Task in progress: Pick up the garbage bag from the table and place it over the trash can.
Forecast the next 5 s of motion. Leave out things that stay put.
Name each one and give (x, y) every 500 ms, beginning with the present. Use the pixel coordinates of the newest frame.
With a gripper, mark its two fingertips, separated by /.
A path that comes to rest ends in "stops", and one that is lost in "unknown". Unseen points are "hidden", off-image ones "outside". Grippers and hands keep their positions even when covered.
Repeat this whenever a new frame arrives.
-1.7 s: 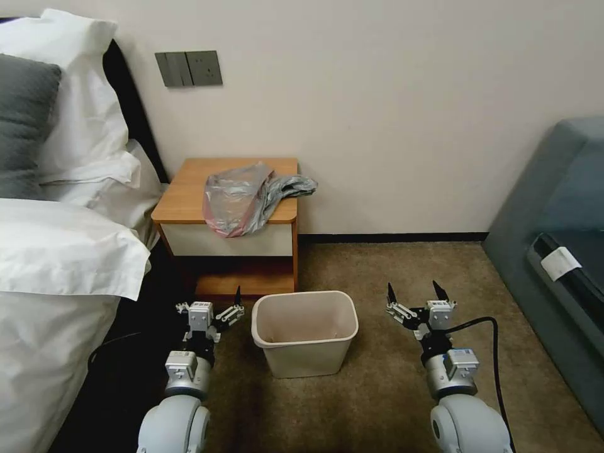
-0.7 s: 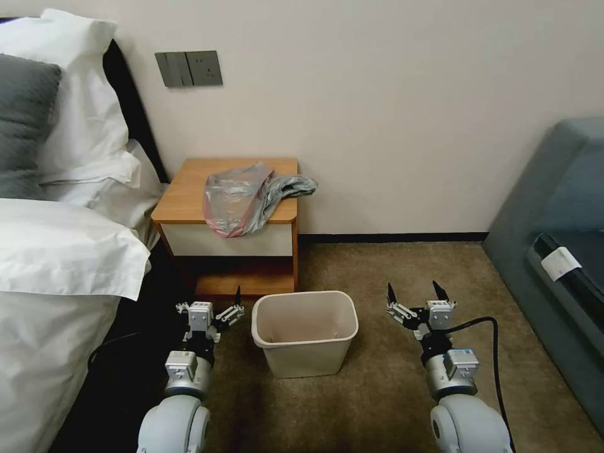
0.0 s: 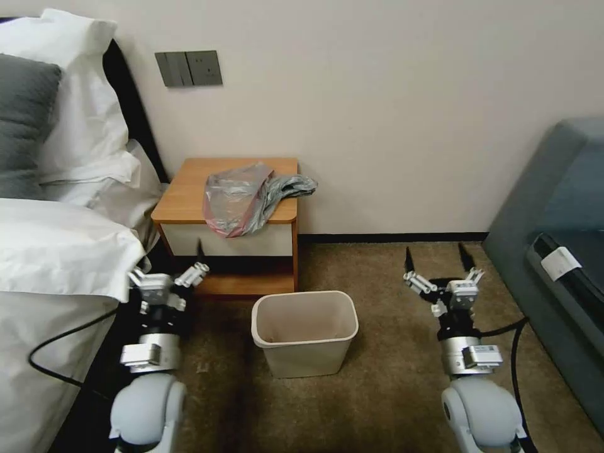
robot's left gripper: (153, 246)/(205, 245) (19, 194)/(109, 184) (12, 197)/(105, 188) (109, 239)/(171, 237) (141, 253)/(198, 255) (138, 251)/(194, 252) (161, 258)/(211, 261) (175, 261)/(224, 267) (185, 262)/(234, 269) (190, 264)/(239, 272) (191, 266)/(240, 275)
robot's right gripper: (456, 251)/(406, 254) (511, 202)/(441, 209) (507, 207)/(437, 216) (484, 224)/(424, 232) (453, 197)/(400, 215) (410, 164)/(371, 194) (369, 134)/(343, 165) (313, 137)/(301, 164) (293, 157)/(285, 179) (289, 168)/(282, 192) (292, 174)/(286, 193)

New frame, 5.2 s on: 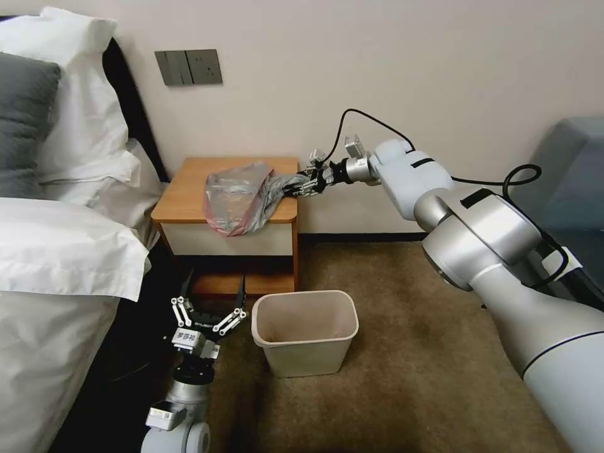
gray plastic garbage bag: (249, 197) (251, 197) (247, 197) (264, 162) (260, 159) (245, 207) (245, 269) (256, 309) (267, 318) stops
robot's left gripper: (194, 268)/(242, 277) (197, 269)/(245, 278) (192, 268)/(239, 276) (144, 258)/(195, 257) (150, 262)/(200, 261) (151, 262)/(201, 262) (154, 264)/(205, 265) stops
robot's right gripper: (291, 177)/(286, 192) (291, 186)/(291, 187) (287, 181)/(286, 181) (317, 163)/(317, 163) (295, 147)/(295, 148) (291, 189)/(291, 189) (297, 251)/(297, 251) (303, 295)/(303, 295) (306, 303)/(306, 303) (318, 303)/(318, 306) (316, 296)/(317, 322)

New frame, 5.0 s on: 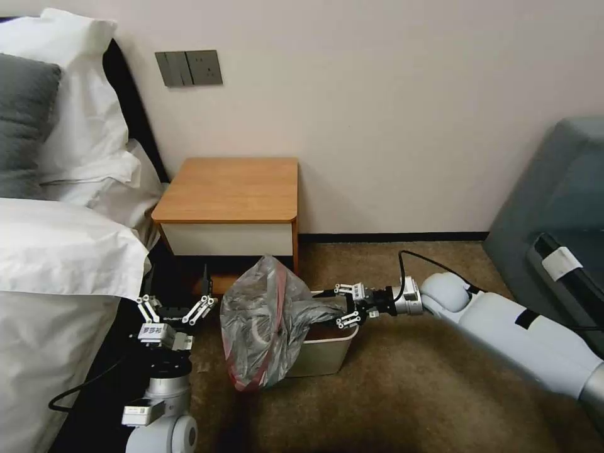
gray plastic garbage bag: (270, 322) (271, 322) (271, 322) (271, 322) (272, 321) (274, 319) (276, 318) (278, 316) (277, 314) (273, 312) (266, 306)
beige trash can: (305, 332) (305, 332) (305, 332) (305, 332) (305, 332) (305, 332) (305, 332) (305, 332) (303, 333) (298, 327) (291, 315)
robot's left gripper: (156, 265)/(206, 265) (157, 264)/(207, 265) (177, 272)/(227, 271) (191, 296)/(236, 287) (212, 308)/(254, 300) (225, 316)/(263, 308) (232, 322)/(266, 310) (233, 328)/(267, 316) (240, 329)/(264, 319) (249, 325)/(253, 323) (242, 312)/(245, 311)
robot's right gripper: (316, 296)/(317, 322) (324, 290)/(330, 330) (340, 220)/(327, 260) (366, 210)/(337, 241) (364, 215)/(334, 244) (363, 216)/(333, 245) (361, 218)/(330, 246) (358, 220)/(328, 249) (357, 223)/(327, 251) stops

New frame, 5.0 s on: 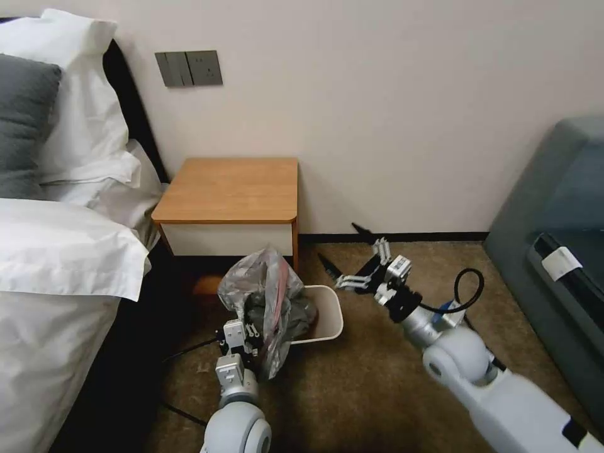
gray plastic garbage bag: (266, 306) (263, 301) (265, 302) (267, 302) (267, 301) (267, 300) (271, 301) (277, 301) (283, 299) (287, 297) (290, 296)
robot's left gripper: (242, 312)/(245, 311) (240, 308)/(243, 307) (243, 311)/(246, 310) (244, 309)/(247, 309) (245, 308)/(248, 307) (245, 307)/(248, 306) (245, 306)/(248, 305) (242, 305)/(245, 304) (239, 303)/(242, 303) stops
robot's right gripper: (356, 224)/(324, 253) (320, 281)/(286, 300) (300, 304)/(266, 316) (291, 299)/(256, 310) (278, 298)/(261, 303) (271, 303)/(271, 303) (298, 291)/(298, 291) (316, 292)/(316, 292) (336, 297)/(335, 297) (343, 297)/(343, 297) (348, 295)/(348, 295)

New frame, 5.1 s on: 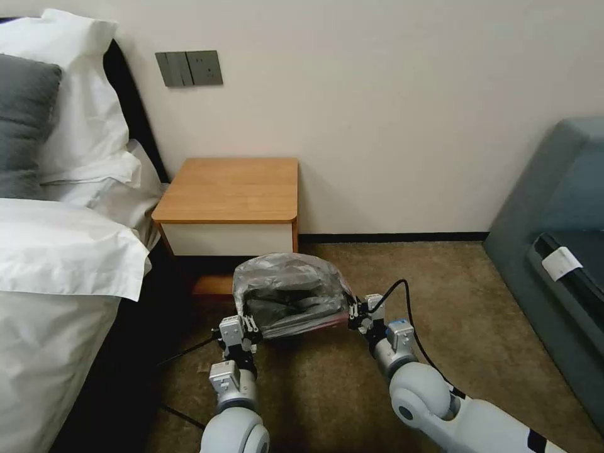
robot's right gripper: (348, 293)/(348, 293) (347, 283)/(347, 283) (344, 289)/(343, 289) (334, 295)/(334, 295) (338, 300)/(338, 300) (340, 303)/(340, 303) (330, 299)/(330, 299) (328, 293)/(328, 293) (327, 292)/(327, 292) stops

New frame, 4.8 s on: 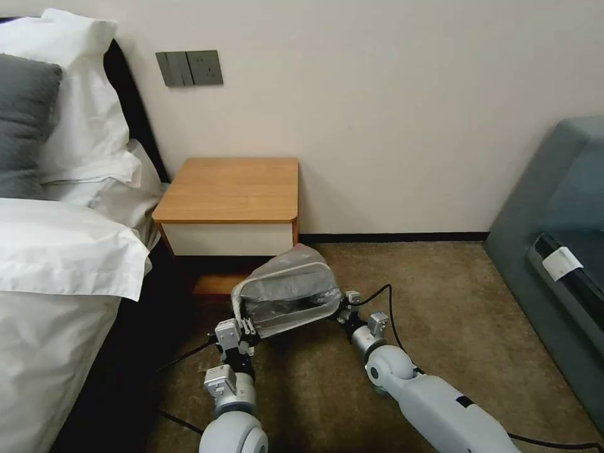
gray plastic garbage bag: (287, 293) (287, 297) (287, 302) (290, 303) (290, 304) (289, 306) (288, 306) (273, 293) (273, 293) (276, 296) (281, 299)
beige trash can: (287, 300) (286, 303) (286, 306) (287, 307) (287, 307) (286, 309) (285, 308) (271, 295) (271, 295) (274, 297) (279, 301)
robot's left gripper: (239, 303)/(242, 302) (240, 306)/(243, 305) (236, 304)/(239, 304) (236, 304)/(238, 303) (237, 303)/(239, 302) (235, 304)/(238, 303) (234, 304)/(237, 303) (220, 290)/(223, 289) (220, 287)/(222, 287) (219, 286)/(222, 285) (228, 290)/(231, 290)
robot's right gripper: (321, 289)/(321, 289) (329, 297)/(329, 297) (339, 293)/(329, 295) (381, 279)/(354, 285) (378, 281)/(349, 288) (382, 279)/(357, 284) (353, 284)/(338, 312) (310, 282)/(306, 299) (283, 287)/(283, 287) (291, 291)/(291, 291) (286, 299)/(286, 299)

